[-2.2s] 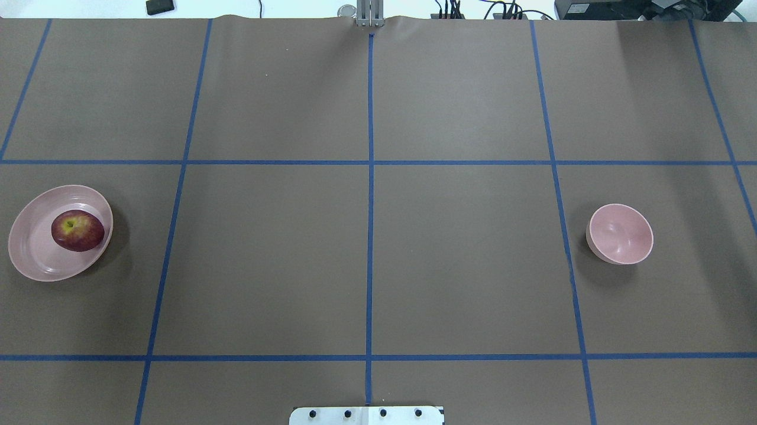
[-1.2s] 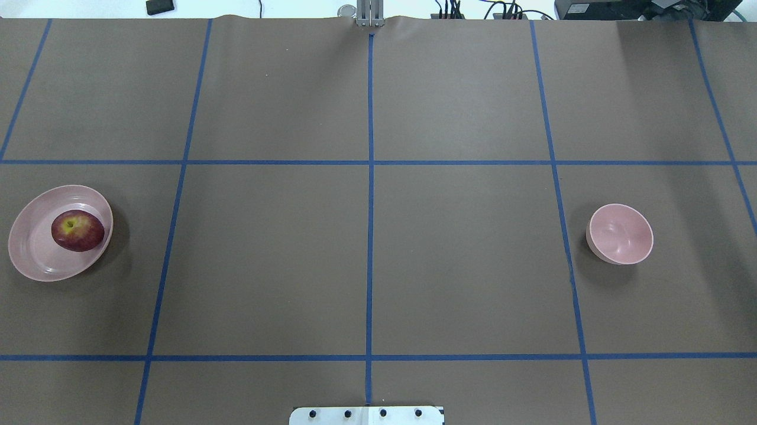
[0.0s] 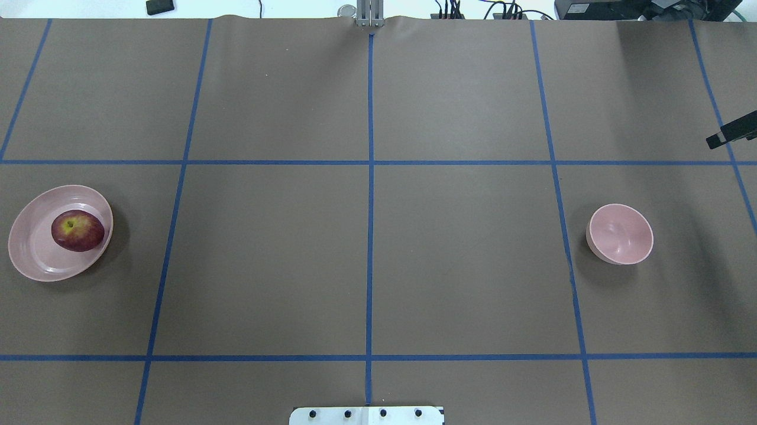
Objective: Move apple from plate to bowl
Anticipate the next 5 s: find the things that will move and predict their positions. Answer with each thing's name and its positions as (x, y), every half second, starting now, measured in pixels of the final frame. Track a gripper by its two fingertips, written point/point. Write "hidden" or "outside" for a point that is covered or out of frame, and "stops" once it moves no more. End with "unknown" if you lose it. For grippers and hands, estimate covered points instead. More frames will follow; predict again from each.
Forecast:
small pink bowl: (620, 234) (620, 234) (620, 234) (620, 234) (619, 234) (611, 231) (580, 202) (543, 163) (507, 127) (490, 132) (473, 142)
robot's left gripper: outside outside outside outside outside outside outside/(0, 142) (9, 169)/(55, 168) (38, 188)/(84, 189) (53, 202)/(98, 204) (56, 212)/(101, 215)
robot's right gripper: (711, 144)/(745, 136) (652, 177)/(683, 168) (635, 205)/(663, 194) (618, 228)/(645, 215) (623, 233)/(634, 227) (625, 225)/(626, 225) (595, 200)/(597, 200) (551, 150)/(552, 150) (528, 134)/(530, 134) (514, 139)/(516, 139) (497, 149)/(499, 149)

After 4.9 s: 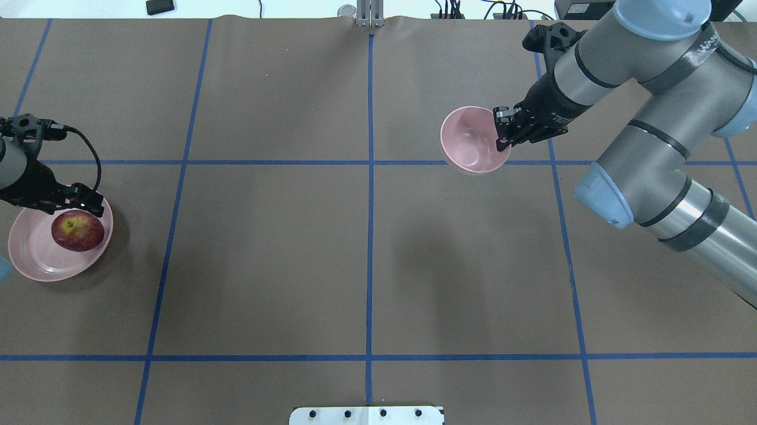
red apple: (77, 230) (80, 233) (80, 233) (79, 233) (75, 232) (73, 227) (83, 207) (105, 192) (172, 174) (240, 156) (302, 149)
small pink bowl: (475, 141) (463, 149) (451, 154) (443, 157) (421, 157) (394, 155) (372, 166) (368, 175) stops
robot's left gripper: (55, 210)/(100, 213) (60, 219)/(104, 223) (57, 222)/(102, 227) (59, 231)/(101, 235) (51, 237)/(89, 241) (54, 227)/(92, 230) (67, 205)/(105, 206) (79, 194)/(117, 195) (106, 174)/(145, 174) (190, 149)/(232, 142) (297, 157)/(339, 147)
robot's right gripper: (500, 147)/(502, 147) (487, 155)/(489, 155) (476, 160)/(478, 160) (469, 164)/(471, 164) (451, 161)/(453, 162) (422, 160)/(424, 160) (400, 170)/(402, 170) (395, 177)/(398, 177) (383, 160)/(410, 163) (419, 117)/(463, 127) (487, 111)/(533, 120)

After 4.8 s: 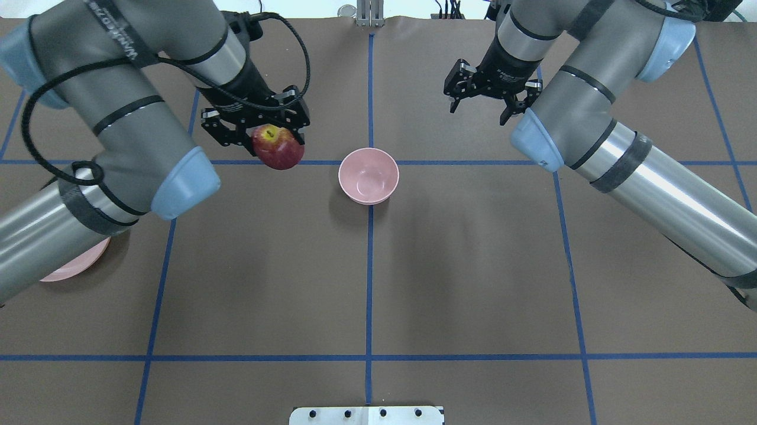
red apple: (278, 145) (333, 153) (369, 158) (369, 167) (369, 173) stops
robot's left gripper: (257, 152)/(299, 142) (327, 165)/(368, 155) (349, 162)/(387, 153) (349, 174)/(386, 166) (350, 177)/(385, 170) (351, 177)/(386, 169) (333, 172)/(377, 162) (234, 118)/(283, 117) (51, 76)/(103, 83) outside outside
robot's right gripper: (455, 111)/(500, 122) (534, 111)/(580, 116) (583, 122)/(628, 119) (593, 122)/(638, 118) (595, 121)/(640, 117) (596, 119)/(641, 115) (613, 108)/(659, 103) (671, 111)/(716, 102) (748, 126)/outside outside outside

